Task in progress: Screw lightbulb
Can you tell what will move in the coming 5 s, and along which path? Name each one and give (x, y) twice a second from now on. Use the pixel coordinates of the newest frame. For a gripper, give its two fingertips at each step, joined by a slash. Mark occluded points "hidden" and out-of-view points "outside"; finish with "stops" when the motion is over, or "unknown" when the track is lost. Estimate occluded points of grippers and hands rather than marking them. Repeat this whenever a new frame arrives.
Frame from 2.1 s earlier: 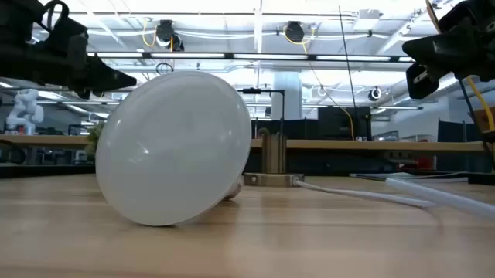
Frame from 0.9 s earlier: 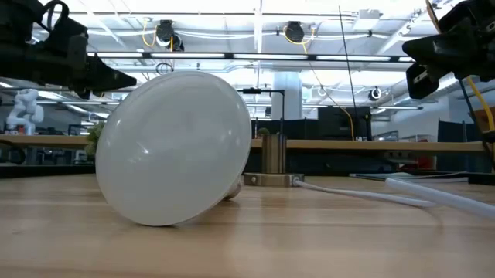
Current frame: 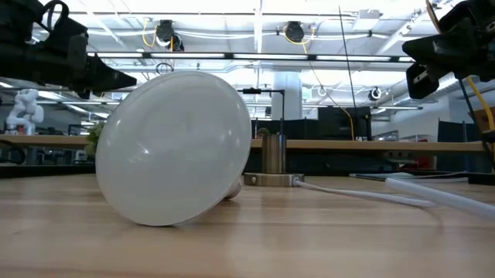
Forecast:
robot's left gripper: (136, 82)/(136, 82) (136, 82)/(136, 82) (136, 82)/(136, 82) (136, 82)/(136, 82) (136, 82)/(136, 82) (136, 82)/(136, 82) (136, 81)/(136, 81) (136, 83)/(136, 79) (135, 87)/(137, 74) (141, 77)/(141, 62) (157, 81)/(157, 70)

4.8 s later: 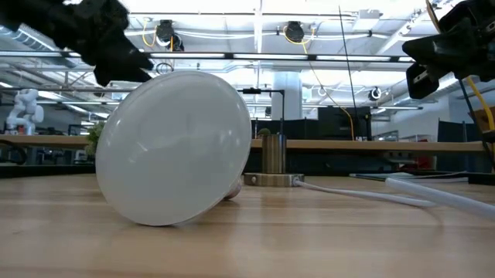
white light bulb: (173, 148) (173, 148) (173, 148) (174, 148) (177, 149) (170, 151) (170, 152) (174, 153) (193, 155) (211, 156) (219, 157)
robot's left gripper: (152, 81)/(153, 69) (172, 81)/(169, 68) (179, 68)/(178, 43) (145, 79)/(138, 42) (97, 142)/(97, 144) (80, 109)/(81, 87) (146, 61)/(156, 4) (138, 116)/(150, 93) (153, 120)/(171, 102) (197, 126)/(212, 118) (181, 161)/(194, 162)

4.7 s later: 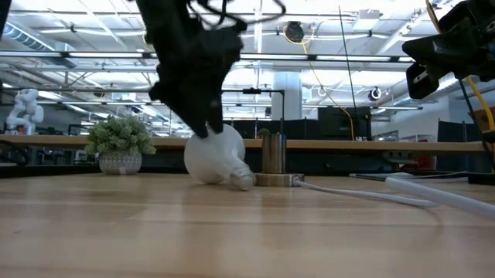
white light bulb: (217, 157) (220, 157) (222, 157) (224, 157) (227, 158) (220, 160) (216, 160) (242, 88) (247, 42) (260, 29) (271, 25)
robot's left gripper: (202, 138)/(215, 134) (187, 156)/(201, 158) (212, 149)/(233, 141) (214, 154)/(237, 146) (200, 182)/(223, 178) (198, 177)/(217, 177) (201, 176)/(214, 177) (233, 105)/(247, 101) (248, 67)/(259, 56) (261, 40)/(265, 28) (279, 39)/(285, 27)

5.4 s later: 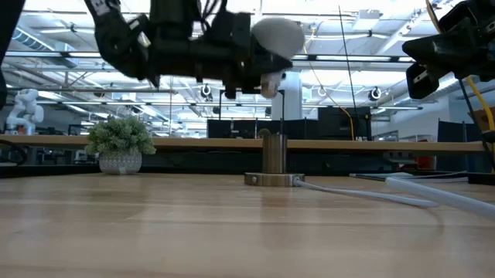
white light bulb: (276, 53) (278, 52) (279, 69) (277, 72) (272, 73) (278, 84) (279, 88) (278, 92) (276, 95) stops
robot's left gripper: (285, 72)/(290, 63) (288, 70)/(293, 60) (287, 88)/(293, 79) (283, 91)/(290, 81) (278, 89)/(286, 83) (283, 95)/(290, 89) (285, 100)/(293, 95) (284, 104)/(292, 100) (283, 108)/(291, 104) (282, 113)/(291, 109) (283, 118)/(292, 115)
robot's right gripper: (405, 48)/(405, 48) (404, 47)/(404, 47) (385, 91)/(385, 91) (367, 89)/(367, 89) (349, 108)/(349, 108) (318, 117)/(318, 117) (316, 117)/(316, 122) (299, 89)/(299, 96) (297, 85)/(297, 93) (297, 86)/(298, 93) (301, 93)/(301, 100)

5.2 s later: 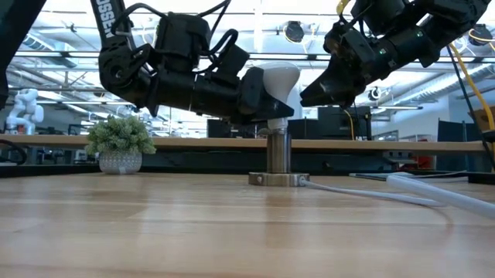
white light bulb: (275, 97) (275, 102) (292, 103) (290, 101) (289, 100) (290, 100) (282, 99) (274, 98) (278, 101) (286, 103) (288, 103)
metal lamp base with white cord: (278, 161) (278, 161) (285, 161) (288, 161) (290, 161) (290, 161) (285, 161) stops
robot's left gripper: (284, 114)/(292, 110) (283, 120)/(291, 116) (297, 127)/(307, 125) (301, 121)/(310, 118) (295, 121)/(304, 117) (294, 126)/(302, 122) (294, 125)/(302, 121) (276, 123)/(284, 118) (282, 126)/(290, 122) (281, 131)/(289, 127) (285, 123)/(293, 122)
robot's right gripper: (303, 96)/(303, 103) (303, 97)/(303, 104) (307, 103)/(307, 110) (306, 102)/(305, 107) (307, 101)/(305, 107) (308, 104)/(307, 110) (309, 105)/(308, 110) (310, 106)/(308, 112) (309, 105)/(308, 111) (309, 105)/(308, 111) (307, 101)/(305, 106)

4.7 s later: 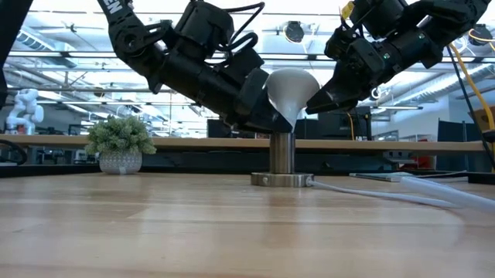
white light bulb: (288, 103) (288, 102) (288, 101) (288, 100) (287, 101) (286, 103) (287, 102) (288, 101) (289, 100) (290, 100) (296, 89)
robot's left gripper: (282, 130)/(290, 127) (284, 124)/(292, 123) (283, 126)/(290, 126) (283, 126)/(290, 126) (282, 127)/(290, 126) (281, 128)/(289, 126) (281, 128)/(289, 125) (285, 122)/(293, 118) (284, 123)/(293, 119) (285, 122)/(294, 117) (289, 112)/(298, 106)
robot's right gripper: (309, 105)/(308, 111) (308, 98)/(304, 103) stops

